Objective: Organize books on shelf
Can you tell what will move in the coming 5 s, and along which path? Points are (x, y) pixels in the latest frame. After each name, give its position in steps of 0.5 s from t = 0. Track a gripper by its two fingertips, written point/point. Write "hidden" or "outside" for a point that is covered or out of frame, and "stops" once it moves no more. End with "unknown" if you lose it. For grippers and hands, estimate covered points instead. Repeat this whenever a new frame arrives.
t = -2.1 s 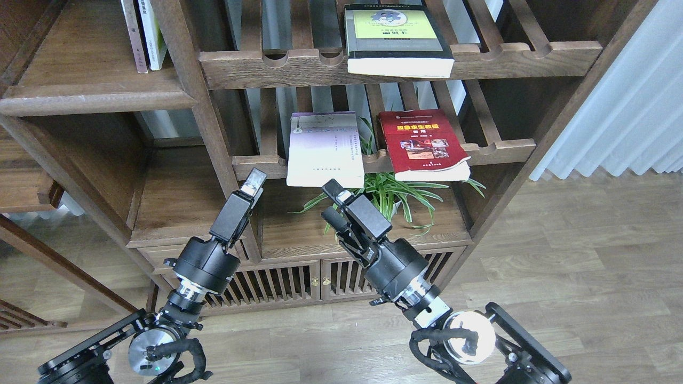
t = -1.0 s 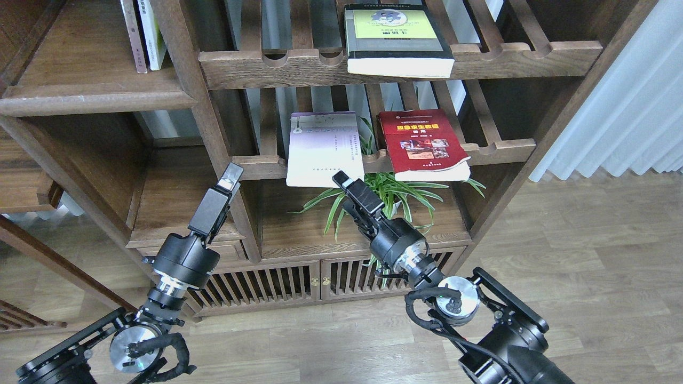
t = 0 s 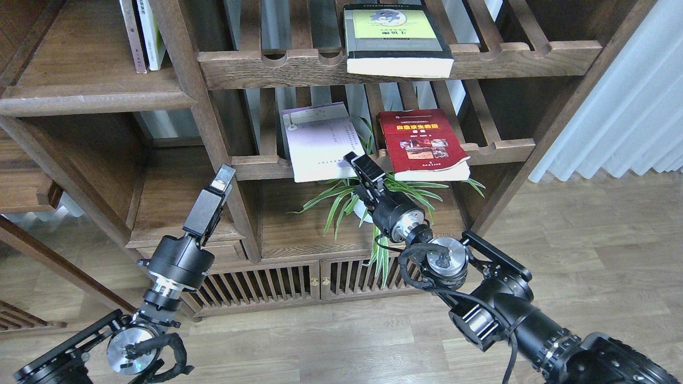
white and lavender book: (323, 142) (323, 142) (323, 142) (318, 142) (293, 151) (289, 172) (277, 199) (269, 213) (263, 218) (264, 223) (263, 230)
robot's left gripper: (209, 161)/(260, 187) (209, 161)/(260, 188) (209, 163)/(260, 190) (207, 164)/(258, 190) (204, 171)/(253, 195) (200, 172)/(249, 195) (233, 196)/(272, 228) (232, 195)/(271, 227) (245, 202)/(276, 230) (260, 209)/(267, 216) (264, 227)/(269, 231)
robot's right gripper: (373, 161)/(338, 184) (371, 157)/(337, 179) (357, 160)/(342, 169) (351, 160)/(350, 161) (323, 168)/(321, 169) (328, 193)/(326, 194) (321, 213)/(320, 215) (312, 224)/(310, 226) (304, 229)/(302, 232) stops

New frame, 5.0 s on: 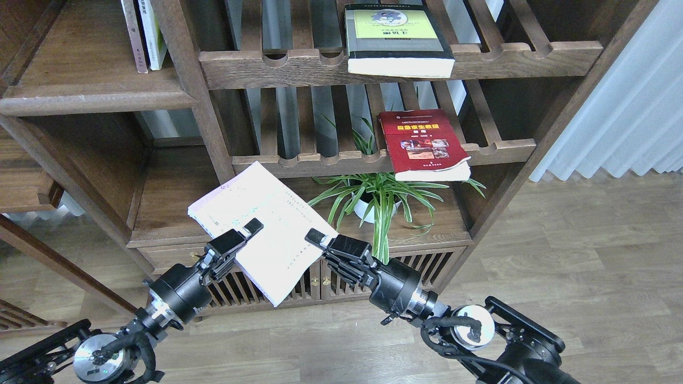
white and lavender book: (263, 230) (260, 230) (261, 228) (260, 222) (242, 210) (208, 197) (180, 183) (194, 164) (176, 118) (107, 62) (71, 51)
robot's left gripper: (264, 227)/(269, 231) (260, 224)/(264, 228) (260, 221)/(265, 225) (261, 218)/(266, 223) (237, 199)/(242, 203) (204, 192)/(208, 197) (183, 174)/(187, 179) (202, 143)/(206, 148) (169, 92)/(175, 97) (109, 50)/(117, 57) (67, 36)/(70, 40)
robot's right gripper: (309, 230)/(305, 235) (322, 223)/(294, 262) (343, 213)/(313, 246) (348, 216)/(317, 244) (348, 221)/(317, 248) stops

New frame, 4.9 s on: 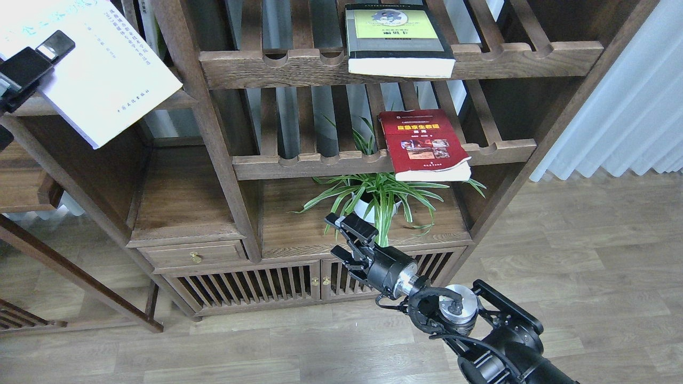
white and lavender book: (77, 51) (38, 50) (16, 13) (27, 0) (48, 0) (38, 0) (51, 0) (65, 0) (75, 1) (81, 5) (87, 15)
robot's left gripper: (71, 37)/(77, 42) (22, 18)/(24, 20) outside outside outside outside outside outside outside outside outside

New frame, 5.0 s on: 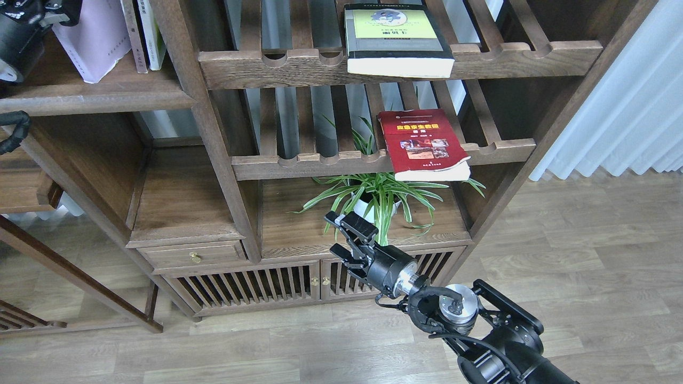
white and lavender book: (86, 15) (93, 16) (103, 18) (110, 19) stops
robot's left gripper: outside outside outside outside outside outside outside (73, 35)/(144, 76) (109, 130)/(166, 161) (146, 190)/(194, 220) (157, 194)/(204, 224)
robot's right gripper: (346, 220)/(315, 247) (346, 220)/(315, 247) (345, 219)/(314, 246) (344, 215)/(313, 242) (343, 213)/(311, 241) (345, 210)/(314, 237) (347, 208)/(315, 235) (348, 205)/(316, 231) (348, 202)/(316, 229) (379, 179)/(344, 199) (430, 169)/(391, 177)

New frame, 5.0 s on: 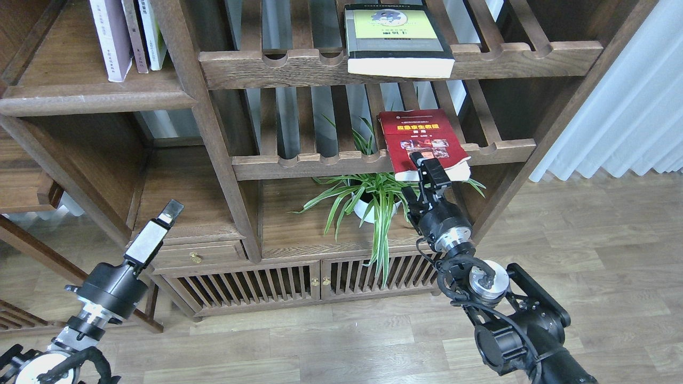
red book: (423, 144) (423, 144) (423, 144) (423, 144) (429, 141) (421, 145) (381, 171) (338, 215) (328, 225) (315, 234) (304, 243)
robot's left gripper: (157, 194)/(204, 224) (157, 194)/(204, 224) (156, 193)/(203, 224) (156, 191)/(203, 222) (155, 191)/(203, 221) (169, 197)/(215, 226) (194, 200)/(234, 230) (213, 224)/(248, 259) (254, 226)/(290, 261) (265, 228)/(302, 261) (274, 224)/(310, 256)
robot's right gripper: (430, 169)/(390, 178) (442, 169)/(402, 176) (444, 166)/(406, 172) (443, 155)/(418, 158) (440, 152)/(438, 153) (420, 158)/(418, 159) (389, 187)/(388, 188) (354, 220)/(352, 221) (340, 227)/(339, 228) (334, 239)/(332, 240) (326, 245)/(324, 247)

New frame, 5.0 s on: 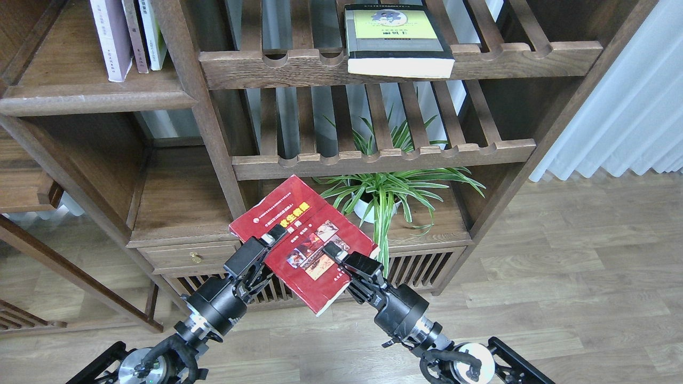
red book: (304, 243) (303, 242) (305, 239) (304, 238) (304, 236) (304, 236) (304, 236) (307, 238) (303, 234) (300, 230) (308, 225)
robot's left gripper: (274, 224)/(310, 256) (283, 218)/(313, 245) (295, 220)/(311, 234) (309, 230)/(311, 232) (310, 231)/(312, 233) (310, 231)/(312, 233) (310, 231)/(312, 233) (311, 233)/(314, 235) (308, 229)/(310, 232) (306, 225)/(309, 228) (314, 219)/(317, 222)
robot's right gripper: (326, 245)/(324, 247) (325, 244)/(324, 246) (323, 247)/(321, 248) (322, 246)/(320, 248) (328, 240)/(314, 254) (329, 239)/(313, 256) (329, 237)/(314, 252) (340, 230)/(312, 257) (380, 209)/(346, 233) (398, 208)/(364, 228) (390, 220)/(358, 242)

